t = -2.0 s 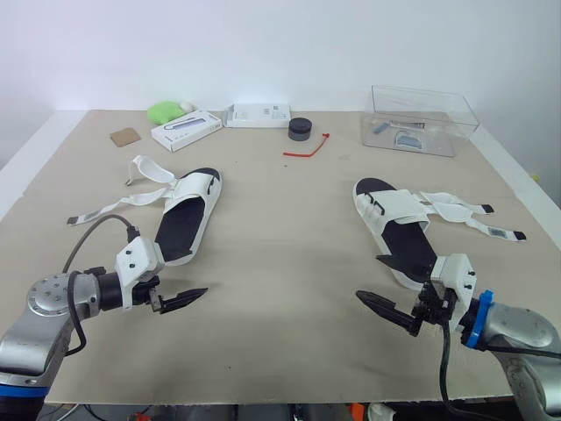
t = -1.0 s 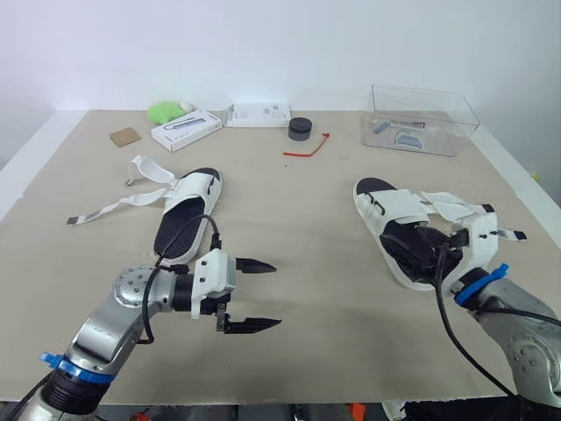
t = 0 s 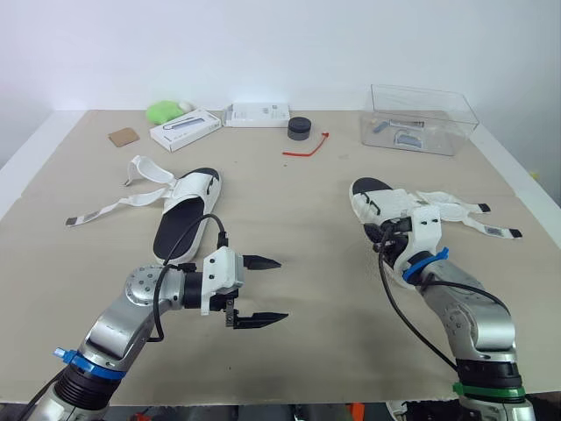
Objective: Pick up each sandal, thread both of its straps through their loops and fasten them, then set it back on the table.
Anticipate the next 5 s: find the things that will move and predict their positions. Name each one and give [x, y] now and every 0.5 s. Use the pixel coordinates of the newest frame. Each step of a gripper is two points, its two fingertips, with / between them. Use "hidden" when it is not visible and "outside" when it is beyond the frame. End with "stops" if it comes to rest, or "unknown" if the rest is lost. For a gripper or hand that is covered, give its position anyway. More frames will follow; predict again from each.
white and black strap sandal: [400, 227] [368, 250] [336, 273] [322, 280] [320, 277] stops
left gripper: [282, 265]/[289, 315] [273, 261]/[278, 311] [263, 258]/[267, 307] [261, 257]/[264, 306] [263, 259]/[266, 307] [263, 259]/[267, 307] [262, 259]/[267, 305] [264, 273]/[265, 293] [263, 284]/[263, 287] stops
right gripper: [364, 225]/[386, 221] [351, 263]/[368, 247] [337, 301]/[351, 272] [331, 313]/[342, 281] [330, 307]/[339, 278] [326, 306]/[336, 278] [340, 311]/[339, 282] [334, 263]/[336, 248] [318, 219]/[324, 222] [306, 201]/[313, 205] [307, 194]/[311, 196]

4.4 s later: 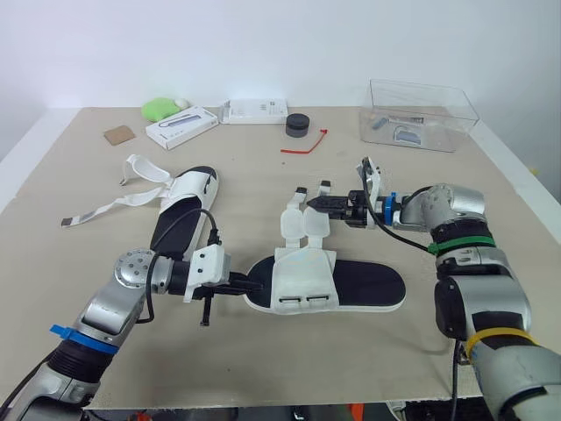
left gripper: [263, 285]/[263, 288] [265, 287]/[265, 290] [267, 289]/[267, 291] [267, 289]/[267, 292] [268, 289]/[268, 291] [269, 287]/[269, 290] [271, 286]/[271, 289] [272, 285]/[272, 288] stops
right gripper: [306, 203]/[314, 207] [306, 195]/[311, 198] [307, 198]/[309, 200] [307, 243]/[309, 244] [307, 280]/[312, 277] [308, 303]/[318, 291] [308, 326]/[324, 305] [302, 334]/[322, 309] [301, 314]/[304, 311] [309, 259]/[312, 260] [313, 255]/[315, 257]

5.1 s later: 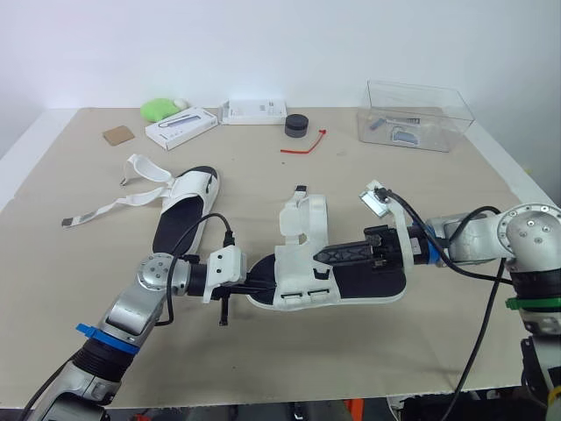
white and black strap sandal: [321, 270] [321, 271] [322, 270] [323, 273] [323, 274] [324, 276] [325, 278] [326, 280] stops
right gripper: [313, 257]/[316, 259] [310, 276]/[313, 277] [304, 267]/[307, 268] [305, 274]/[308, 275] [306, 276]/[309, 276] [307, 278]/[310, 278] [308, 282]/[311, 282] [309, 290]/[312, 288] [307, 283]/[315, 275] [304, 274]/[313, 265] [307, 283]/[310, 277]

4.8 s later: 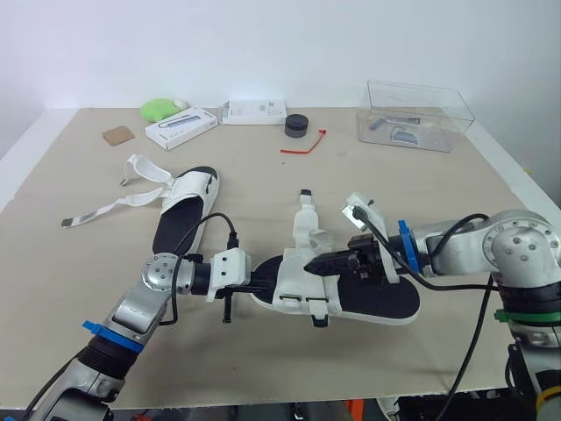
white and black strap sandal: [328, 283] [327, 283] [327, 282] [322, 274] [316, 263] [319, 269] [323, 270] [318, 260] [313, 251] stops
left gripper: [276, 285]/[276, 288] [275, 283]/[275, 286] [274, 282]/[274, 284] [272, 276]/[272, 278] [269, 268]/[269, 271] [270, 266]/[270, 269] [270, 267]/[270, 269] [268, 264]/[268, 266] [266, 259]/[266, 261] stops
right gripper: [303, 268]/[306, 268] [312, 304]/[317, 290] [321, 340]/[327, 313] [314, 322]/[319, 305] [303, 291]/[306, 289] [302, 312]/[305, 309] [306, 313]/[309, 311] [308, 293]/[311, 292] [308, 283]/[311, 281] [310, 303]/[313, 301] [312, 329]/[317, 317]

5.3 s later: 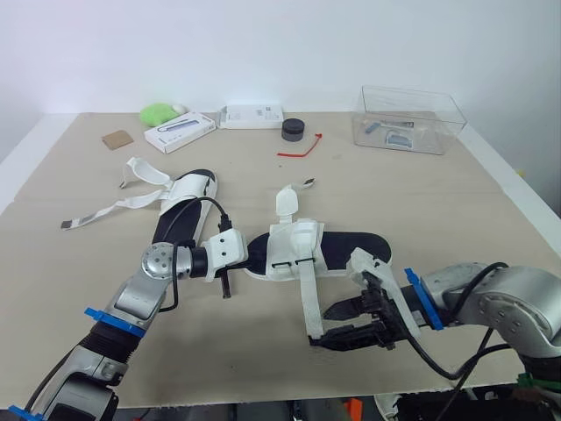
right gripper: [313, 343]/[323, 316] [311, 265]/[330, 307] [288, 286]/[309, 307] [291, 268]/[305, 281] [293, 250]/[302, 255] [295, 232]/[298, 229] [297, 230]/[306, 214] [296, 221]/[307, 200] [286, 199]/[289, 196] [288, 216]/[293, 212] [276, 205]/[291, 194]

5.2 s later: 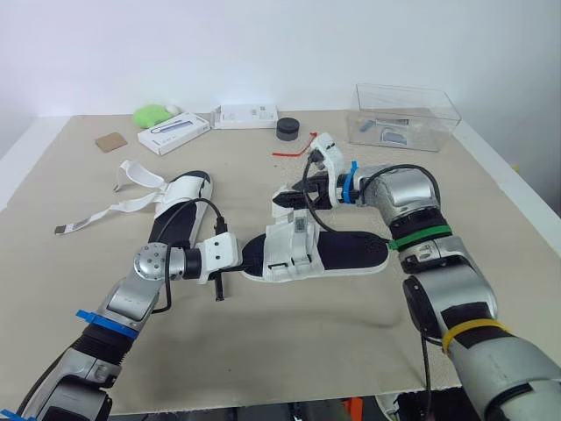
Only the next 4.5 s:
right gripper: [272, 200]/[291, 187] [258, 207]/[273, 197] [245, 176]/[249, 177] [252, 186]/[256, 185] [262, 205]/[268, 200] [276, 220]/[278, 223] [271, 220]/[276, 224] [280, 212]/[288, 227] [300, 180]/[303, 214] [299, 216]/[305, 241]

